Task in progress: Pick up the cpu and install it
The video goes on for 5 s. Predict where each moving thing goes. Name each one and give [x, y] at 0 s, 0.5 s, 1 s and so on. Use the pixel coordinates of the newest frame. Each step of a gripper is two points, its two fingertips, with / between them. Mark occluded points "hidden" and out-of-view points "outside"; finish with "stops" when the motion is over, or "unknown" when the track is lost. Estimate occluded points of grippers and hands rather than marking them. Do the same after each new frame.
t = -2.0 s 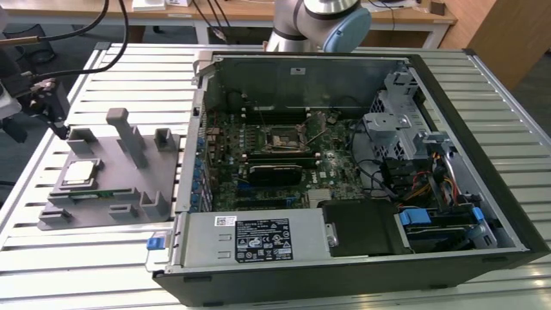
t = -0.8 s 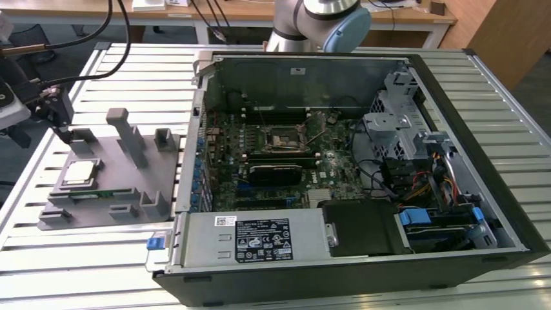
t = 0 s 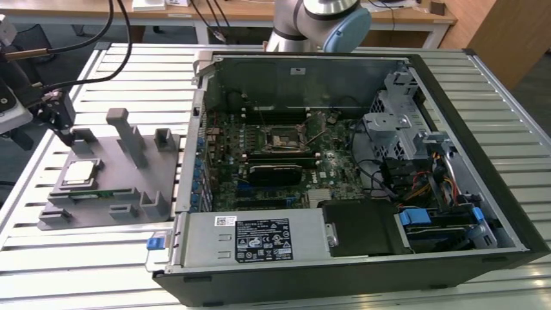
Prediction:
gripper: [76, 148]/[41, 153] [77, 149]/[42, 154] [78, 151]/[44, 156] [80, 154]/[46, 158] [82, 156]/[48, 160] [84, 158]/[51, 163] [86, 161]/[53, 165] [88, 163]/[56, 168] [89, 164]/[57, 169] stops

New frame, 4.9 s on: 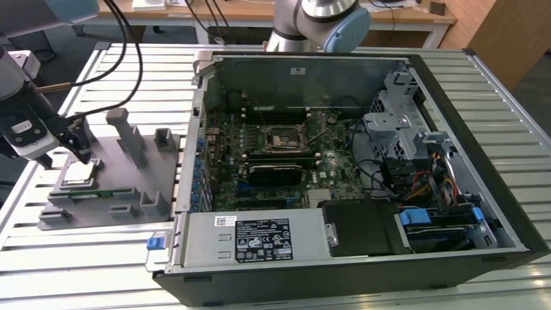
gripper: [91, 165]/[59, 170] [92, 167]/[61, 172] [95, 169]/[64, 174] [96, 170]/[65, 175] [97, 171]/[67, 176] stops

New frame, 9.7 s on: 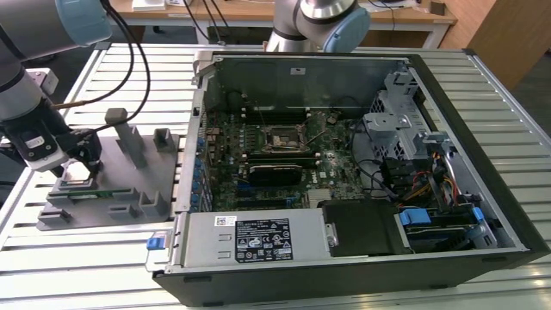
silver square CPU: [77, 171] [77, 171] [77, 171] [76, 170] [71, 165] [67, 161] [64, 158] [62, 155] [60, 153] stops
gripper: [99, 175]/[69, 178] [99, 176]/[69, 179] [98, 177]/[72, 179] [96, 176]/[73, 178] [92, 170]/[67, 172] [89, 167]/[64, 169] [87, 164]/[62, 166] [85, 161]/[60, 163] [84, 160]/[58, 162] stops

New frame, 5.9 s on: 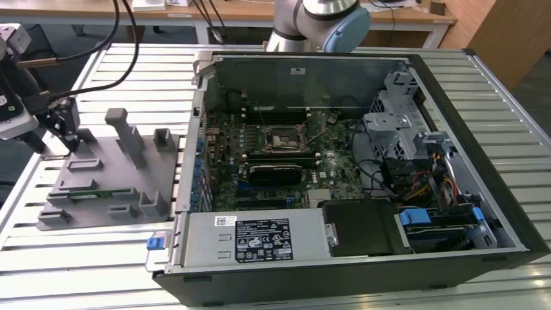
silver square CPU: [55, 147] [53, 145] [52, 143] [50, 141] [48, 139] [46, 137] [43, 135] [41, 132] [38, 128] [34, 125] [30, 121]
gripper: [79, 154]/[53, 156] [78, 151]/[51, 154] [77, 150]/[50, 152] [75, 148]/[48, 150] [74, 146]/[47, 149] [72, 144]/[44, 146] [70, 142]/[42, 144] [69, 140]/[40, 142] [66, 136]/[37, 138] [63, 132]/[33, 134] [60, 128]/[30, 130]

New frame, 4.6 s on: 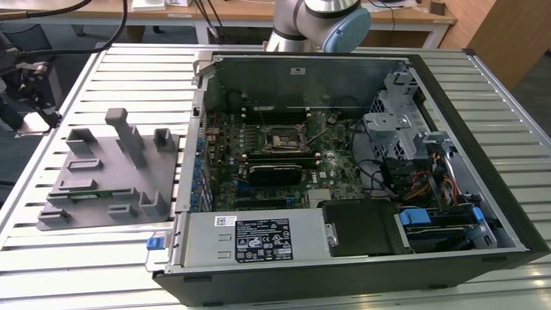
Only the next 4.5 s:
silver square CPU: [34, 124] [30, 120] [26, 115] [22, 111] [19, 107] [15, 104] [12, 100] [9, 96] [6, 92] [3, 89]
gripper: [62, 131]/[33, 133] [59, 127]/[29, 129] [56, 123]/[26, 126] [53, 120]/[23, 122] [50, 116]/[19, 119] [48, 113]/[16, 115] [45, 109]/[13, 111] [42, 105]/[9, 107] [40, 102]/[6, 104] [37, 98]/[4, 100]

